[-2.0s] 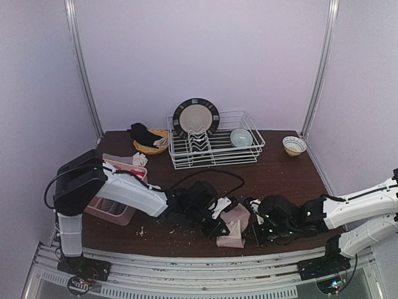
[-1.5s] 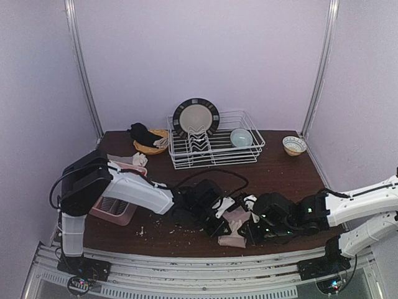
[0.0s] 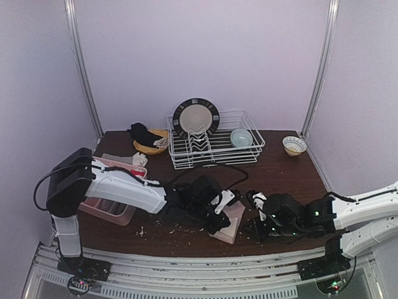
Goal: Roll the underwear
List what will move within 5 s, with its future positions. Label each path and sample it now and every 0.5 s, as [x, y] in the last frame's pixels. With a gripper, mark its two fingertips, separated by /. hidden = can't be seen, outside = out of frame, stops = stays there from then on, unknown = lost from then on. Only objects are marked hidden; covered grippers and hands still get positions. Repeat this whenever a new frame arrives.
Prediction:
pink underwear: [229, 222] [227, 219] [220, 216] [221, 212] [221, 212] [221, 216] [222, 227] [228, 236] [238, 240] [241, 241] [246, 242]
left gripper: [229, 224]/[224, 227] [222, 219]/[216, 221] [198, 195]/[190, 192] [161, 200]/[155, 197] [165, 204]/[159, 201] [169, 210]/[163, 206] [174, 217]/[168, 215] [189, 234]/[185, 229] [219, 252]/[221, 241] [234, 255]/[235, 246] [237, 250]/[238, 246]
right gripper: [243, 230]/[244, 226] [239, 227]/[242, 223] [221, 234]/[223, 230] [207, 236]/[209, 231] [209, 233]/[211, 228] [212, 234]/[214, 229] [218, 241]/[220, 236] [226, 249]/[228, 244] [235, 252]/[237, 249] [239, 252]/[240, 249] [241, 251]/[242, 248]

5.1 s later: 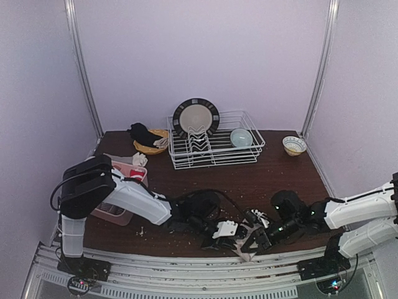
pink underwear: [248, 242] [249, 236] [249, 234] [248, 229] [246, 228] [247, 226] [249, 224] [252, 224] [256, 225] [260, 229] [255, 242]
left gripper: [238, 249]/[238, 245] [239, 244]/[237, 244] [240, 242]/[237, 243] [241, 237]/[238, 239] [240, 236]/[238, 238] [239, 236]/[236, 236] [234, 243]/[234, 238] [231, 254]/[236, 242] [247, 242]/[251, 236] [253, 242]/[255, 237] [242, 247]/[243, 243]
right gripper: [241, 251]/[243, 248] [254, 234]/[255, 232] [259, 233]/[260, 230] [249, 244]/[251, 241] [247, 238]/[249, 235] [247, 235]/[248, 232] [247, 234]/[249, 231] [252, 235]/[253, 232] [258, 235]/[260, 232] [265, 237]/[267, 234] [265, 236]/[266, 233]

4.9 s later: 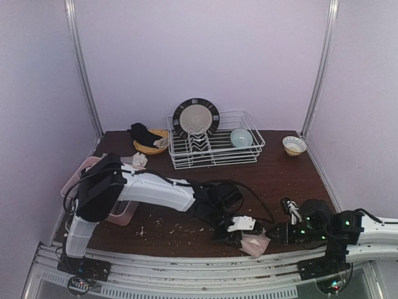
pink underwear: [255, 242] [252, 237] [252, 236] [253, 236] [257, 236] [260, 235] [263, 233] [263, 239] [260, 248] [257, 249] [252, 247]
left gripper: [242, 247]/[243, 243] [243, 243]/[241, 243] [243, 242]/[240, 244] [240, 242]/[239, 243] [227, 240]/[232, 236] [249, 250]/[253, 240] [259, 249]/[262, 240] [257, 247]/[259, 243] [250, 248]/[252, 245] [249, 252]/[251, 249] [247, 250]/[249, 248]
right gripper: [266, 235]/[267, 233] [257, 240]/[259, 238] [255, 243]/[257, 240] [256, 244]/[258, 242] [262, 243]/[264, 241] [264, 242]/[266, 240] [265, 241]/[267, 237] [268, 238]/[270, 235] [268, 236]/[270, 232] [262, 240]/[263, 236] [260, 247]/[261, 244]

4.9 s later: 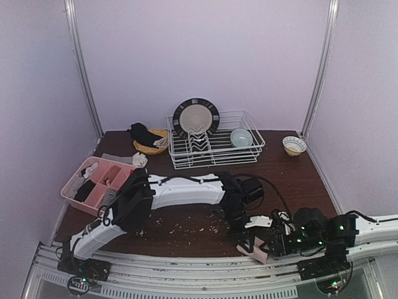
pink underwear: [256, 249] [222, 226] [204, 221] [216, 232] [215, 231] [213, 229] [211, 228] [210, 228] hidden [214, 228] [214, 225]
left gripper: [250, 253]/[252, 251] [216, 228]/[219, 225] [200, 223]/[203, 220] [213, 236]/[216, 234] [212, 234]/[215, 232] [208, 233]/[211, 231] [199, 227]/[204, 224] [185, 214]/[192, 208] [201, 245]/[215, 241] [203, 244]/[219, 240] [206, 233]/[214, 229]
right gripper: [259, 249]/[261, 245] [262, 234]/[264, 231] [251, 234]/[253, 231] [242, 237]/[243, 235] [225, 234]/[227, 231] [219, 232]/[221, 229] [216, 229]/[218, 225] [216, 222]/[218, 219] [243, 214]/[246, 211] [253, 214]/[255, 212] [254, 214]/[257, 212]

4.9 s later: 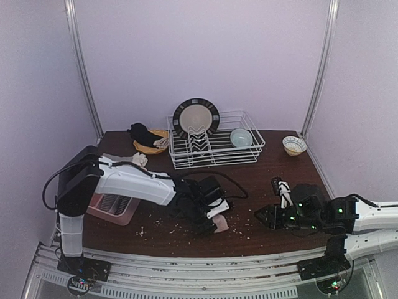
pink underwear: [215, 225] [210, 223] [141, 189] [120, 172] [121, 172] [122, 175] [122, 179] stops
left gripper: [207, 234]/[216, 229] [200, 231]/[208, 225] [136, 199]/[140, 194] [118, 178]/[121, 174] [120, 171]/[122, 167] [121, 168]/[122, 162] [122, 164]/[122, 157] [117, 174]/[117, 162] [116, 189]/[115, 174] [115, 184]/[114, 169] [115, 178]/[113, 163]
right gripper: [254, 214]/[256, 212] [256, 213]/[258, 211] [253, 220]/[255, 218] [248, 224]/[250, 221] [249, 221]/[251, 218] [252, 216]/[254, 213] [254, 211]/[257, 208] [276, 196]/[279, 188] [296, 191]/[298, 178] [289, 189]/[291, 176] [292, 177]/[295, 164]

